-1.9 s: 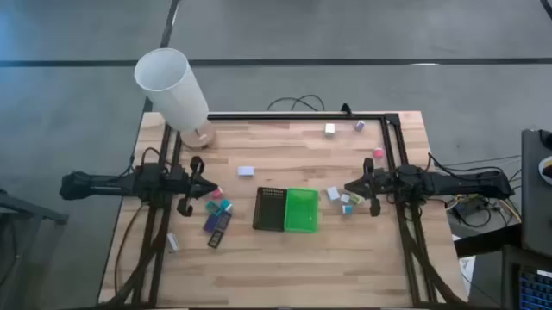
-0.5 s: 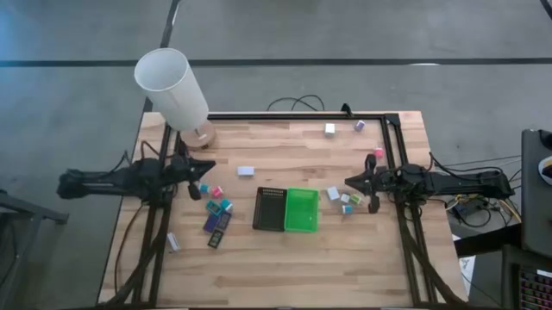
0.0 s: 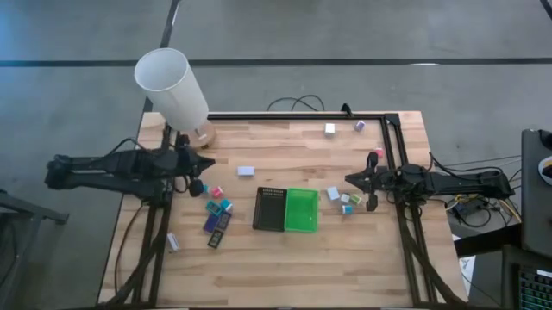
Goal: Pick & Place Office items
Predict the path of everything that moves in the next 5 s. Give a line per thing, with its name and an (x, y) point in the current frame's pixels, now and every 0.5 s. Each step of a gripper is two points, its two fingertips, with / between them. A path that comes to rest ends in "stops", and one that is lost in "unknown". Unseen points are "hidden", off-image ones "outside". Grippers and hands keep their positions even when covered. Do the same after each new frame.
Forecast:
robot's left gripper: (216, 160)/(216, 162) (213, 164)/(215, 170) (220, 162)/(221, 175) (241, 155)/(241, 168) (247, 162)/(245, 174) (251, 164)/(249, 177) (249, 167)/(248, 179) (248, 170)/(247, 177) (247, 158)/(246, 165) (258, 155)/(257, 164) (272, 178)/(271, 188)

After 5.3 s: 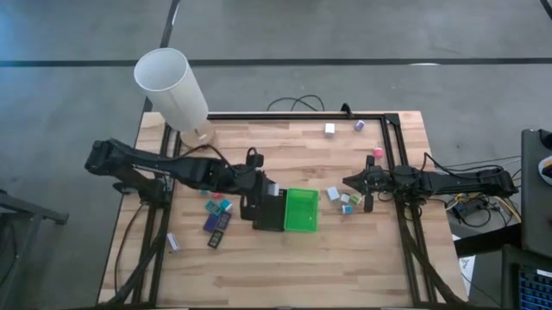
robot's left gripper: (275, 185)/(274, 195) (277, 193)/(277, 202) (267, 196)/(268, 205) (269, 194)/(270, 202) stops

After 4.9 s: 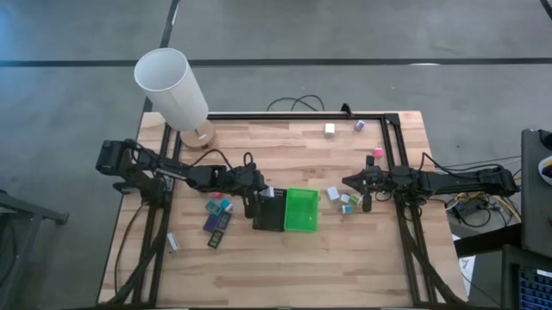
white rectangular stamp pad: (266, 191) (269, 191) (273, 190) (277, 190) (281, 189) (277, 193) (273, 197) (272, 202) stops
robot's left gripper: (269, 191)/(270, 198) (275, 189)/(275, 197) (275, 189)/(276, 197) (276, 190)/(277, 198) (286, 188)/(286, 197) (277, 192)/(277, 201) (273, 196)/(273, 204) (276, 200)/(276, 209) (275, 193)/(274, 210) (259, 179)/(260, 197) (255, 172)/(257, 191)
robot's right gripper: (342, 182)/(342, 180) (342, 182)/(342, 180) (342, 182)/(342, 180) (342, 182)/(342, 180) (342, 182)/(342, 180) (342, 182)/(342, 180) (342, 182)/(342, 180) (342, 182)/(342, 180) (341, 182)/(342, 180) (343, 194)/(343, 193) (341, 194)/(341, 192)

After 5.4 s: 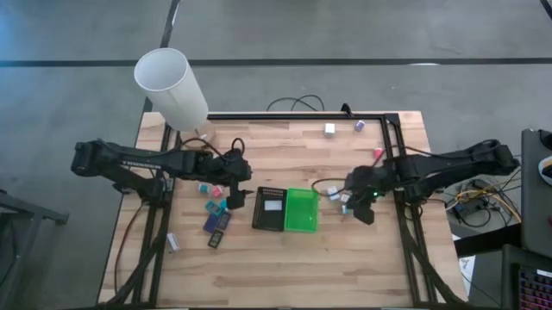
robot's left gripper: (252, 173)/(253, 192) (248, 174)/(249, 193) (246, 175)/(247, 193) (246, 175)/(245, 194) (244, 175)/(245, 194) (242, 176)/(242, 194) (237, 176)/(238, 195) stops
robot's right gripper: (347, 209)/(347, 207) (348, 218)/(349, 215) (346, 219)/(348, 209) (347, 221)/(351, 210) (348, 221)/(351, 210) (344, 218)/(345, 206) (345, 216)/(347, 203) (347, 216)/(349, 204) (345, 217)/(348, 204) (347, 215)/(348, 205) (344, 213)/(346, 207)

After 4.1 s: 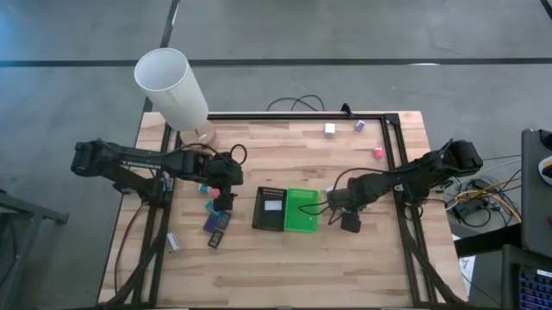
teal and white stamp: hidden hidden hidden hidden (311, 194) (305, 203) (303, 205) hidden hidden hidden (301, 205)
robot's left gripper: (236, 177)/(237, 195) (236, 177)/(236, 195) (235, 177)/(236, 195) (235, 177)/(236, 195) (235, 177)/(237, 195) (233, 179)/(235, 197) (232, 179)/(234, 196) (232, 179)/(234, 196) (232, 179)/(234, 196) (232, 179)/(234, 196) (225, 179)/(225, 197)
robot's right gripper: (347, 217)/(349, 204) (346, 215)/(348, 205) (343, 212)/(345, 206) (333, 206)/(335, 199) (315, 195)/(318, 187) (304, 210)/(305, 202) (306, 210)/(308, 204) (308, 211)/(310, 205) (304, 213)/(305, 207) (303, 215)/(306, 204) (303, 206)/(305, 195)

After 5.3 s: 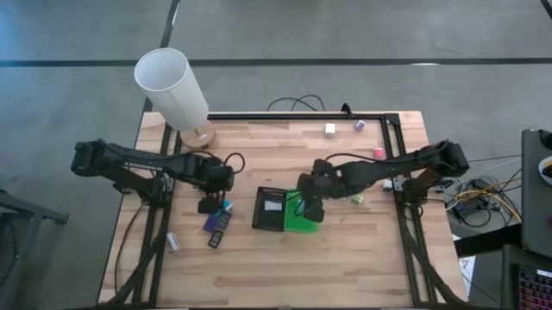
teal and white stamp: (203, 188) hidden hidden hidden hidden hidden hidden hidden (239, 201) (248, 203) (258, 205)
robot's left gripper: (218, 181)/(217, 199) (203, 182)/(204, 200) (200, 183)/(200, 200) (204, 176)/(205, 193) (205, 180)/(203, 197) (206, 185)/(206, 192) (215, 177)/(214, 184) (235, 188)/(234, 195) (238, 200)/(236, 207) (253, 204)/(251, 211) (258, 205)/(256, 212)
robot's right gripper: (303, 198)/(306, 185) (307, 184)/(313, 172) (310, 182)/(316, 170) (310, 181)/(316, 169) (310, 181)/(316, 169) (310, 181)/(316, 169) (309, 180)/(315, 168) (298, 185)/(301, 172) (285, 203)/(284, 190) (277, 211)/(276, 198) (266, 213)/(264, 201)

